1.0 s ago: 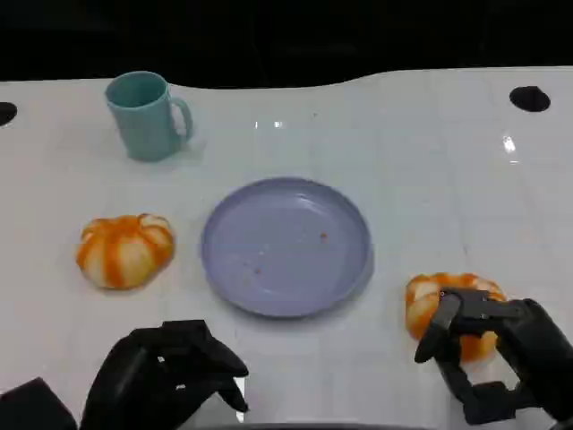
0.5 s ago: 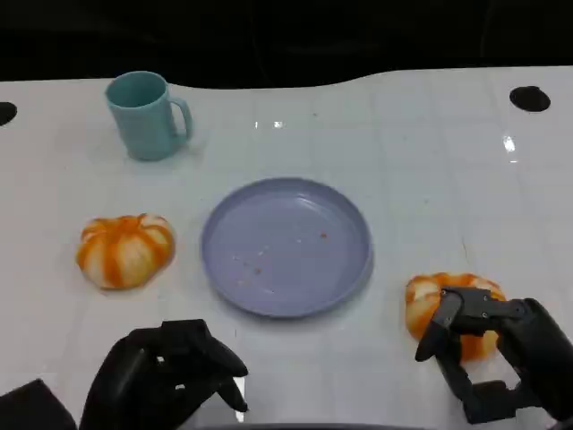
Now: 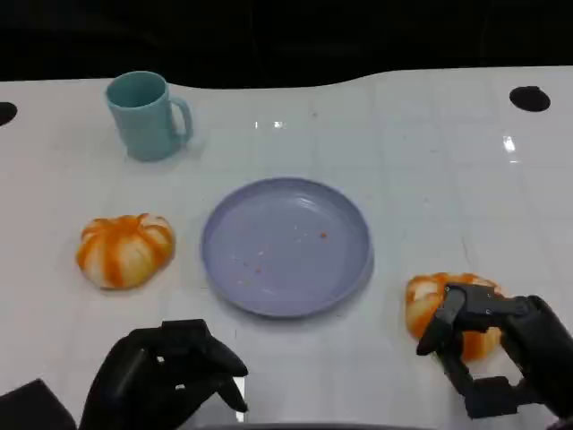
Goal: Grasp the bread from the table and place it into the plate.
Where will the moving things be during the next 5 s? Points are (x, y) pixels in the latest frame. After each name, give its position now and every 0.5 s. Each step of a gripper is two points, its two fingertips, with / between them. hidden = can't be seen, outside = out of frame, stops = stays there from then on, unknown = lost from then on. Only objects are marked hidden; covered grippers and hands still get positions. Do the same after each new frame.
orange striped bread bun: (457, 317) (457, 317) (457, 317) (457, 317) (457, 317) (457, 317) (455, 316) (451, 313) (447, 307) (441, 290) (435, 259)
left gripper: (246, 410)/(248, 373) (244, 411)/(246, 374) (249, 412)/(250, 374) (252, 413)/(254, 374) (255, 414)/(256, 376) (257, 417)/(259, 378) (259, 419)/(261, 380) (261, 419)/(262, 381) (262, 419)/(263, 381) (263, 419)/(265, 380) (265, 420)/(268, 380)
right gripper: (438, 345)/(418, 353) (437, 338)/(404, 303) (472, 368)/(420, 282) (488, 380)/(429, 273) (482, 376)/(426, 278) (472, 370)/(423, 290) (466, 359)/(423, 292) (460, 346)/(420, 286) (451, 335)/(416, 282) (442, 319)/(412, 271) (434, 295)/(412, 248)

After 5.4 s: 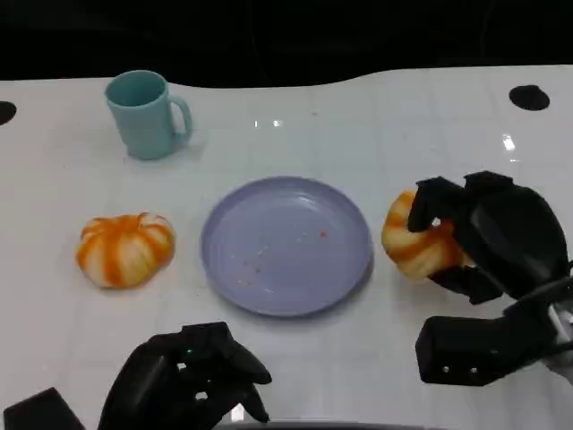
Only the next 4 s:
orange striped bread bun: (430, 235) (370, 211) (313, 217) (277, 244) (262, 257) stops
left gripper: (267, 421)/(270, 380) (265, 420)/(269, 377) (269, 422)/(271, 381) (270, 426)/(273, 384) (272, 428)/(275, 386) (274, 427)/(276, 385) (273, 425)/(277, 383) (265, 421)/(267, 379) (257, 418)/(258, 376)
right gripper: (428, 275)/(411, 229) (369, 256)/(352, 208) (316, 260)/(295, 210) (303, 254)/(272, 196) (305, 265)/(271, 199) (339, 285)/(307, 208) (403, 307)/(378, 296) (417, 321)/(394, 315) (432, 336)/(410, 334)

